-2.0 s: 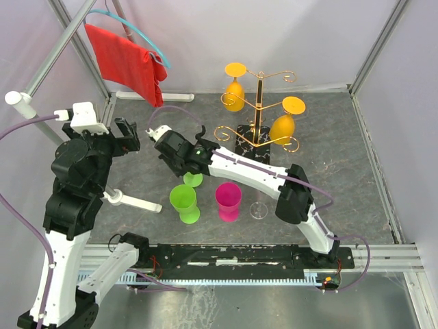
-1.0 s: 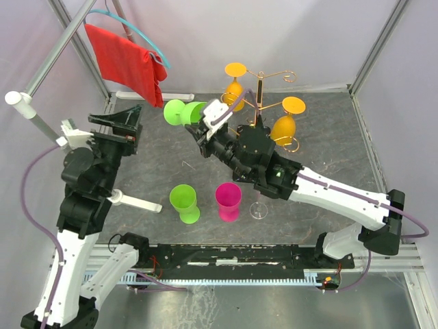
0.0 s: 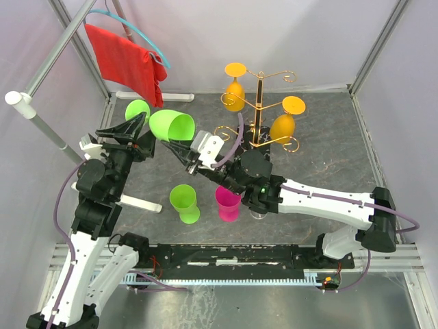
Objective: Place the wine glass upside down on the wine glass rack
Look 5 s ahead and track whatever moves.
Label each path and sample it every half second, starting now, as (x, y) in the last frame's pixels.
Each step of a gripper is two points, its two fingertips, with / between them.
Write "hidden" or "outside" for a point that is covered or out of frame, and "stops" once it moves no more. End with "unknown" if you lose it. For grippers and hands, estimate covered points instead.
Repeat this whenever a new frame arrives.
green plastic wine glass: (163, 122) (162, 127) (166, 128) (168, 127) (163, 109) (183, 111) (206, 120) (219, 125) (227, 123) (232, 118) (223, 112)
robot's left gripper: (156, 127)/(146, 112) (153, 118)/(150, 114) (156, 116)/(154, 113) (154, 109)/(154, 108) (145, 85)/(147, 85) (180, 92)/(182, 93) (213, 106)/(214, 107) (227, 115)/(227, 117) (232, 111)/(233, 112) (239, 106)/(239, 108) (225, 101)/(226, 102)
robot's right gripper: (162, 140)/(162, 140) (158, 146)/(158, 146) (161, 150)/(162, 147) (170, 161)/(188, 136) (211, 153)/(237, 129) (263, 153)/(292, 135) (271, 156)/(300, 140) (274, 155)/(304, 140) stops

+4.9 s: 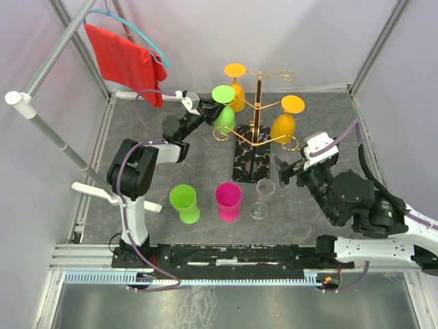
green plastic wine glass: (224, 112) (218, 118) (227, 120) (230, 119) stops
clear champagne flute: (262, 197) (262, 197) (262, 197) (262, 197) (262, 197) (262, 197) (262, 197) (262, 197) (262, 197) hidden (286, 163)
robot's left gripper: (226, 99)/(227, 100) (223, 103)/(224, 104) (230, 104)/(233, 108) (215, 108)/(225, 117) (190, 106)/(203, 113) (168, 99)/(185, 102) (156, 102)/(175, 103) (156, 106)/(175, 107) (156, 109)/(175, 110) (158, 111)/(176, 110) (158, 117)/(174, 109)
robot's right gripper: (274, 156)/(304, 140) (271, 156)/(301, 141) (270, 156)/(300, 141) (269, 156)/(299, 141) (270, 154)/(300, 139) (260, 171)/(286, 156) (249, 190)/(270, 175) (252, 194)/(269, 181) (252, 195)/(260, 189) (261, 193)/(261, 193) (285, 172)/(285, 172)

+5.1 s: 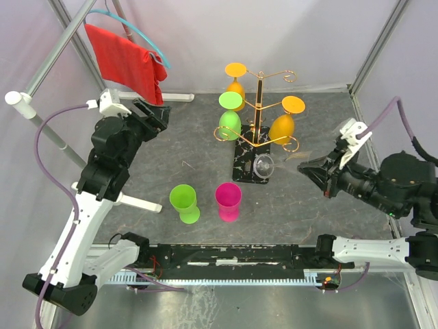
clear champagne flute: (286, 163) (260, 138) (220, 124) (188, 122) (175, 124) (171, 126) (168, 126) (171, 127) (165, 110) (154, 110) (175, 129)
robot's left gripper: (153, 117)/(168, 107) (150, 130)/(154, 113) (146, 130)/(137, 112) (156, 130)/(147, 113) (162, 125)/(156, 114) (162, 118)/(159, 114) (159, 116)/(158, 113) (161, 112)/(161, 110) (154, 89)/(154, 88) (149, 91)/(150, 90) (175, 126)/(176, 126)
robot's right gripper: (297, 165)/(297, 165) (270, 147)/(270, 147) (226, 137)/(226, 137) (192, 139)/(192, 139) (183, 140)/(183, 140) (178, 141)/(178, 141) (174, 141)/(174, 141) (175, 146)/(179, 140) (203, 157)/(222, 133) (229, 159)/(254, 138) (261, 152)/(290, 137)

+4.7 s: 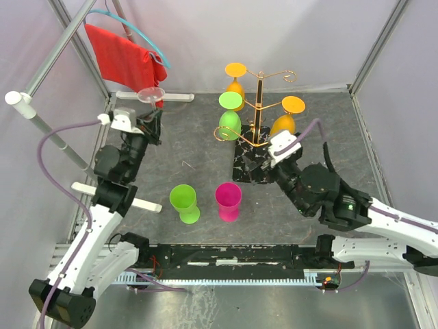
clear champagne flute: (156, 117) (189, 139) (212, 152) (223, 155) (229, 151) (221, 147) (219, 148) (225, 151) (222, 151) stops
robot's left gripper: (159, 108)/(161, 109) (187, 130)/(189, 131) (212, 147)/(213, 148) (226, 151)/(227, 153) (233, 141)/(234, 142) (221, 135)/(222, 135) (223, 141)/(225, 142) (218, 137)/(231, 148) (197, 140)/(214, 154) (180, 118)/(200, 128) (178, 132)/(198, 139)
robot's right gripper: (244, 155)/(271, 137) (268, 153)/(298, 139) (277, 155)/(308, 142) (278, 156)/(309, 143) (279, 156)/(310, 144) (280, 157)/(311, 145) (280, 157)/(310, 145) (280, 157)/(311, 145) (273, 156)/(303, 143) (247, 175)/(271, 160) (237, 196)/(257, 182)

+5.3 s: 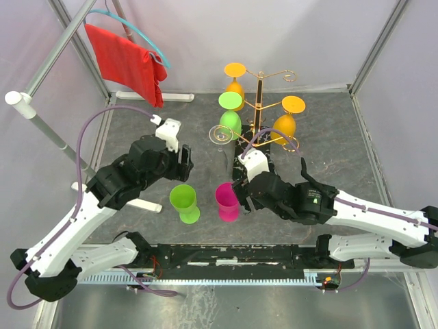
green plastic wine glass: (185, 203) (185, 203) (185, 206) (171, 181) (150, 131) (196, 120) (208, 134) (209, 143) (210, 146) (221, 131) (227, 144)
robot's left gripper: (173, 158)/(192, 164) (158, 191)/(176, 195) (168, 199)/(172, 201) (159, 178)/(159, 178) (132, 131)/(132, 131) (174, 114)/(174, 114) (184, 127)/(184, 127) (188, 135)/(188, 135) (183, 137)/(194, 147) (173, 164)/(190, 175) (172, 149)/(189, 162)
robot's right gripper: (238, 197)/(259, 182) (240, 196)/(261, 182) (241, 195)/(261, 182) (241, 195)/(261, 182) (235, 185)/(256, 170) (230, 158)/(254, 135) (231, 146)/(257, 127) (234, 141)/(246, 132) (242, 131)/(242, 131) (258, 118)/(258, 118) (261, 122)/(261, 122)

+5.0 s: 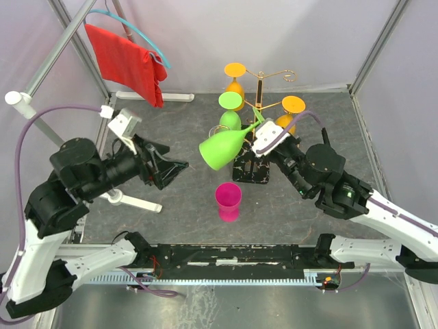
green plastic wine glass: (227, 144) (225, 171) (224, 193) (223, 203) (219, 205) (222, 207) (229, 205) (231, 193) (230, 178) (229, 173) (229, 170)
robot's left gripper: (173, 148)/(190, 162) (201, 139)/(216, 155) (209, 156)/(213, 170) (205, 159)/(207, 165) (211, 158)/(213, 169) (217, 161)/(219, 173) (218, 171)/(218, 171) (212, 160)/(212, 160) (207, 145)/(207, 145) (207, 142)/(207, 142) (207, 141)/(207, 141)
robot's right gripper: (260, 122)/(260, 122) (246, 141)/(246, 141) (239, 160)/(239, 160) (232, 168)/(232, 168) (226, 170)/(226, 170) (222, 171)/(222, 171) (223, 171)/(224, 158) (247, 154)/(262, 128) (217, 162)/(229, 144) (213, 168)/(224, 152) (210, 163)/(219, 151)

